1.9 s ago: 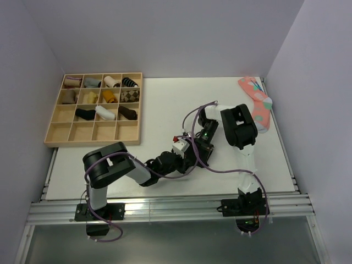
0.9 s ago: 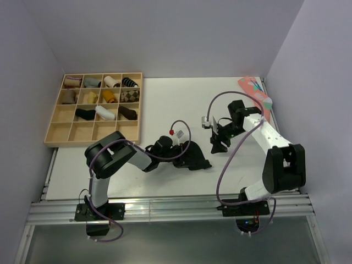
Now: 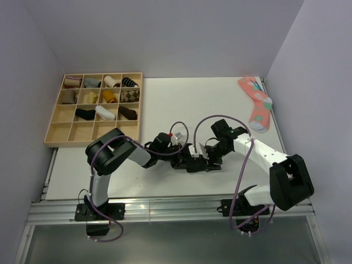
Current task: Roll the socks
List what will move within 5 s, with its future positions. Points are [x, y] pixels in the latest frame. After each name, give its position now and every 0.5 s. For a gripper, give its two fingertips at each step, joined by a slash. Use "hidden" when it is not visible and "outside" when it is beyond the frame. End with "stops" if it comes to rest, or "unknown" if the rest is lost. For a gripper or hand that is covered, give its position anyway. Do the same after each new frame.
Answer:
black socks: [194, 159] [191, 160] [188, 158] [188, 157] [191, 157] [192, 157] [192, 159] [193, 162] [191, 167] [186, 168] [185, 168]
robot's left gripper: [194, 168]/[194, 168] [192, 168]/[192, 168] [187, 165]/[188, 164] [182, 163]/[185, 163] [186, 157]/[193, 160] [189, 157]/[196, 161] [191, 160]/[197, 164] [196, 166]/[197, 167] [195, 171]/[197, 171] [189, 174]/[190, 173] [187, 173]/[188, 172]
robot's right gripper: [206, 171]/[202, 160] [200, 166]/[199, 163] [196, 162]/[196, 161] [198, 161]/[198, 160] [200, 162]/[201, 161] [201, 162]/[201, 161] [201, 163]/[202, 162] [201, 163]/[202, 162] [200, 155]/[202, 152] [209, 154]/[208, 148] [202, 173]/[199, 164]

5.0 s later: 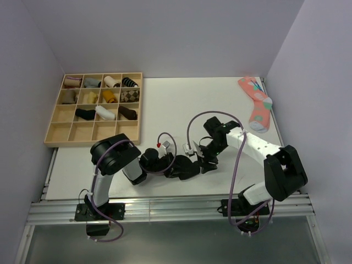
robot's left gripper: [187, 173]/[188, 172] [186, 173]/[187, 172] [186, 173]/[187, 172] [186, 172]/[186, 171] [175, 165]/[177, 163] [169, 159]/[172, 157] [174, 158]/[178, 157] [180, 157]/[180, 157] [180, 154]/[180, 154] [180, 153]/[180, 153] [174, 154]/[178, 152]
robot's right gripper: [202, 173]/[199, 164] [197, 176]/[193, 167] [195, 176]/[191, 167] [191, 171]/[191, 169] [190, 171]/[189, 170] [190, 171]/[190, 169] [190, 171]/[190, 169] [191, 172]/[190, 170] [194, 175]/[193, 173] [190, 175]/[190, 174] [185, 177]/[185, 176]

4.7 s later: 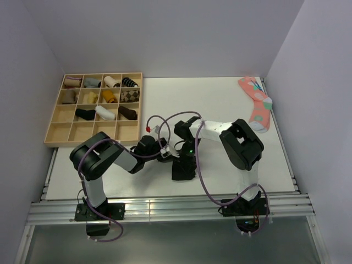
robot's left gripper: [177, 155]/[179, 154] [167, 153]/[171, 151] [158, 162]/[163, 160] [169, 167]/[175, 170] [173, 169]/[180, 173] [175, 170]/[182, 174] [181, 172]/[181, 172] [184, 172]/[184, 172] [181, 171]/[181, 171] [179, 169]/[179, 169] [175, 168]/[175, 168]
robot's right gripper: [189, 177]/[188, 175] [183, 177]/[183, 175] [187, 175]/[187, 174] [189, 174]/[189, 173] [190, 174]/[190, 173] [190, 174]/[190, 173] [190, 174]/[191, 173] [189, 166]/[192, 162] [199, 146]/[201, 140] [202, 163]/[200, 152] [193, 169]/[190, 158]

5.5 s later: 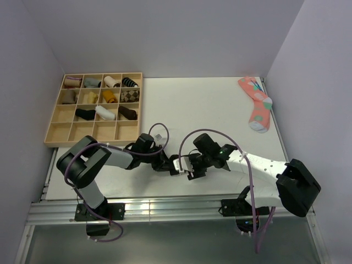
black socks: [177, 165] [176, 165] [176, 166] [180, 168] [182, 169] [183, 169] [183, 170] [183, 169] [183, 168] [184, 168] [186, 166]
robot's left gripper: [175, 168]/[175, 168] [175, 168]/[175, 168] [173, 169]/[174, 168] [160, 167]/[163, 165] [162, 167]/[168, 167] [168, 167]/[173, 168] [174, 166]/[180, 168] [176, 169]/[182, 171] [181, 168]/[181, 168] [182, 167]/[182, 167] [183, 165]/[183, 165]
robot's right gripper: [189, 175]/[186, 165] [187, 173]/[183, 163] [183, 169]/[182, 164] [186, 170]/[184, 166] [186, 172]/[185, 169] [188, 173]/[187, 171] [188, 173]/[188, 171] [188, 173]/[188, 170] [188, 172]/[189, 169] [191, 150]/[192, 144] [201, 157]/[200, 148]

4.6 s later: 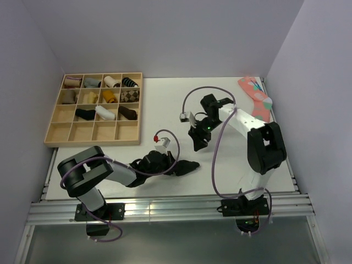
robot's left gripper: [182, 166]/[182, 166] [184, 164]/[184, 164] [185, 164]/[185, 164] [185, 164]/[185, 164] [184, 164]/[184, 164] [183, 164]/[183, 163] [174, 163]/[177, 162] [169, 168]/[175, 165] [180, 171]/[186, 166] stops
robot's right gripper: [195, 150]/[195, 144] [201, 159]/[200, 150] [198, 168]/[196, 158] [196, 169]/[194, 159] [195, 169]/[193, 161] [194, 167]/[193, 163] [192, 166]/[192, 162] [192, 166]/[192, 162] [191, 167]/[192, 163] [189, 170]/[190, 167] [192, 176]/[192, 173]

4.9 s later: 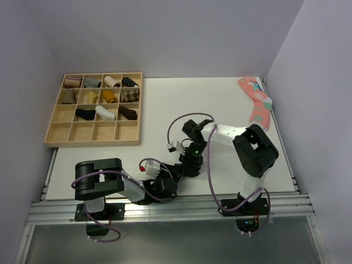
black socks: [188, 170] [188, 170] [186, 170] [184, 171] [182, 171] [177, 168] [125, 115] [92, 98] [73, 99] [66, 102] [65, 106]
robot's left gripper: [181, 172]/[184, 166] [182, 172]/[185, 166] [181, 172]/[184, 166] [179, 172]/[182, 166] [179, 171]/[181, 167] [175, 166]/[176, 164] [129, 116]/[130, 113] [86, 97]/[87, 93] [64, 100]/[66, 96] [59, 102]/[61, 98] [58, 108]/[60, 104]
robot's right gripper: [191, 176]/[192, 173] [191, 175]/[191, 173] [189, 175]/[189, 173] [187, 176]/[187, 173] [186, 177]/[186, 175] [183, 173]/[186, 160] [196, 143]/[204, 128] [202, 135]/[211, 120] [205, 133]/[214, 118] [203, 133]/[212, 118] [202, 135]/[210, 121]

